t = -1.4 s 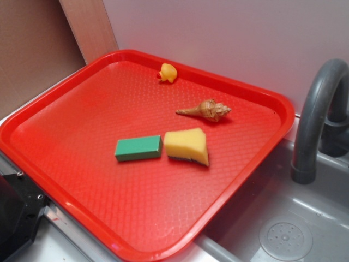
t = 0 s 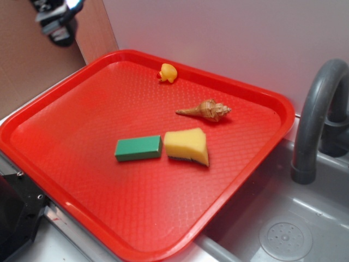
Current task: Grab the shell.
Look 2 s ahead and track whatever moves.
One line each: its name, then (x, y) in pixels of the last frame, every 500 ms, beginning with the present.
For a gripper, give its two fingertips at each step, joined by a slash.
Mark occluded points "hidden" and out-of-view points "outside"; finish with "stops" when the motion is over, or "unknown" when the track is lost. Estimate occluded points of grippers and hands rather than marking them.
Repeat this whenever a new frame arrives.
robot's right gripper: (84, 5)/(84, 28) (146, 19)/(147, 42) (192, 54)/(196, 78) (210, 86)/(208, 113) (223, 99)/(220, 124)

